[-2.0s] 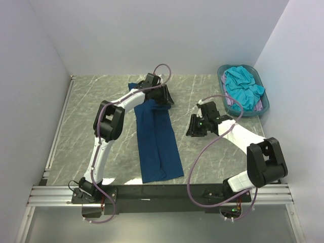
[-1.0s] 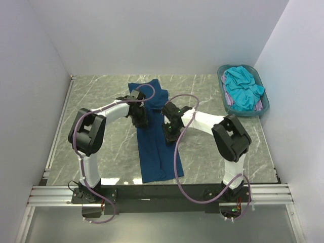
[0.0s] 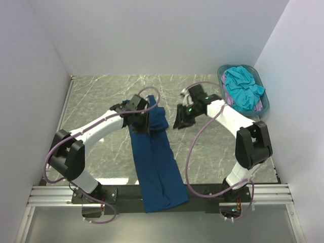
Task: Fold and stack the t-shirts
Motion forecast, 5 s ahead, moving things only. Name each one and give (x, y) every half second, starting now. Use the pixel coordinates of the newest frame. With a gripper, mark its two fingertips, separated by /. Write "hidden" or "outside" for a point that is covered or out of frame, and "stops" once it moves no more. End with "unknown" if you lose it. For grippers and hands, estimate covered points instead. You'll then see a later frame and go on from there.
robot's left gripper: (144, 134)/(149, 134) (160, 119)/(165, 121) (165, 124)/(170, 129) (166, 128)/(168, 130) (167, 131)/(167, 131) (168, 129)/(168, 129) (168, 127)/(168, 127) (167, 130)/(167, 130) (167, 128)/(167, 128) (166, 128)/(166, 128) (168, 130)/(168, 130)
robot's right gripper: (173, 128)/(177, 129) (171, 110)/(174, 112) (177, 115)/(180, 117) (180, 116)/(183, 119) (180, 115)/(183, 118) (173, 109)/(176, 111) (167, 111)/(170, 113) (167, 110)/(171, 112) (168, 112)/(171, 113) (169, 113)/(169, 113) (173, 108)/(173, 108)

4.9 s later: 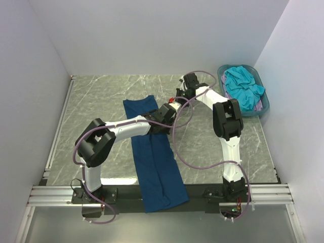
robot's left gripper: (168, 130)/(168, 130) (164, 129)/(164, 129) (152, 128)/(152, 128) (145, 126)/(145, 126) (141, 121)/(141, 121) (137, 121)/(137, 121) (133, 123)/(135, 122) (135, 120)/(137, 119) (139, 126)/(141, 125) (139, 127)/(140, 127) (135, 113)/(137, 112)
robot's right gripper: (173, 109)/(173, 109) (169, 104)/(169, 104) (158, 103)/(158, 103) (152, 102)/(152, 102) (150, 99)/(150, 99) (149, 103)/(149, 103) (151, 103)/(153, 104) (154, 106)/(156, 107) (154, 107)/(156, 108) (157, 107)/(159, 108) (163, 106)/(167, 108)

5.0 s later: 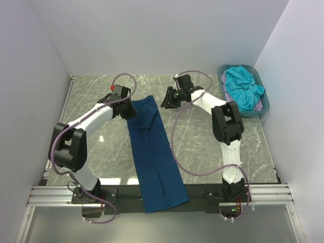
dark blue t-shirt: (155, 156) (155, 156) (156, 145) (156, 129) (156, 129) (156, 129) (156, 129) (156, 129) (156, 129) (156, 129) (155, 124)
robot's left gripper: (135, 116)/(137, 115) (141, 118)/(143, 117) (148, 111)/(150, 110) (152, 96)/(154, 95) (139, 88)/(144, 87) (112, 136)/(129, 131) (117, 150)/(132, 144) (133, 168)/(148, 166) (135, 174)/(148, 173) (138, 174)/(147, 174) (143, 173)/(143, 173)
robot's right gripper: (161, 106)/(165, 107) (175, 129)/(181, 130) (178, 136)/(185, 136) (177, 137)/(184, 137) (177, 135)/(185, 135) (184, 137)/(197, 136) (178, 152)/(189, 150) (173, 167)/(182, 165) (175, 169)/(180, 168) (177, 169)/(177, 169) (177, 168)/(177, 168)

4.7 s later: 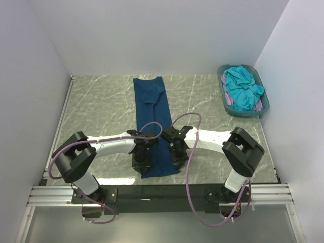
dark blue t-shirt: (156, 129) (155, 121) (153, 113) (153, 109) (153, 107) (153, 106) (153, 106) (153, 106) (153, 106) (153, 108) (152, 114)
robot's left gripper: (143, 174)/(143, 174) (143, 169)/(143, 169) (138, 126)/(138, 126) (136, 112)/(136, 112) (137, 110)/(137, 110) (136, 107)/(136, 107) (132, 112)/(139, 110) (140, 113)/(147, 111) (145, 130)/(150, 129) (145, 133)/(150, 131) (138, 144)/(146, 142)
robot's right gripper: (177, 169)/(177, 169) (178, 165)/(178, 165) (172, 123)/(172, 123) (169, 111)/(169, 111) (169, 109)/(169, 109) (167, 105)/(167, 105) (167, 107)/(169, 108) (159, 101)/(162, 101) (154, 113)/(155, 113) (153, 98)/(154, 98) (158, 110)/(163, 111)

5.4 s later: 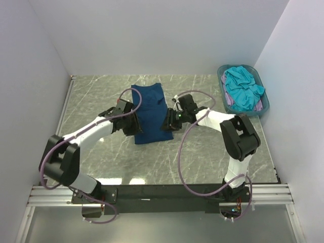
dark blue t-shirt: (151, 114) (152, 118) (152, 121) (153, 123) (153, 126) (153, 126) (153, 126) (153, 126) (154, 128) (154, 131) (156, 138)
robot's left gripper: (137, 134)/(143, 132) (139, 145)/(141, 144) (135, 143)/(139, 141) (137, 122)/(139, 121) (133, 120)/(139, 116) (121, 134)/(136, 128) (124, 152)/(138, 147) (131, 157)/(145, 154) (136, 158)/(146, 155) (142, 157)/(142, 157) (142, 171)/(142, 171)
robot's right gripper: (160, 129)/(164, 130) (167, 137)/(170, 138) (166, 137)/(169, 138) (160, 120)/(162, 122) (164, 117)/(167, 118) (171, 141)/(178, 141) (174, 149)/(180, 149) (175, 149)/(175, 149) (175, 149)/(175, 149) (175, 149)/(175, 149) (180, 161)/(180, 161)

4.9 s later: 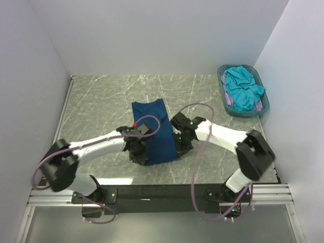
dark blue t-shirt: (154, 133) (155, 134) (154, 129) (153, 125) (151, 123) (151, 122) stops
robot's left gripper: (142, 164)/(142, 164) (139, 155)/(139, 155) (132, 129)/(132, 129) (132, 120)/(132, 120) (134, 113)/(134, 113) (134, 114)/(136, 113) (130, 106)/(141, 103) (141, 112)/(145, 111) (142, 108)/(147, 105) (138, 99)/(145, 95) (139, 127)/(141, 125)
robot's right gripper: (178, 156)/(178, 156) (180, 144)/(180, 144) (170, 116)/(170, 116) (166, 109)/(166, 109) (168, 111)/(168, 111) (168, 111)/(169, 112) (164, 102)/(169, 102) (153, 109)/(156, 110) (159, 103)/(161, 105) (158, 101)/(160, 103) (157, 123)/(158, 124)

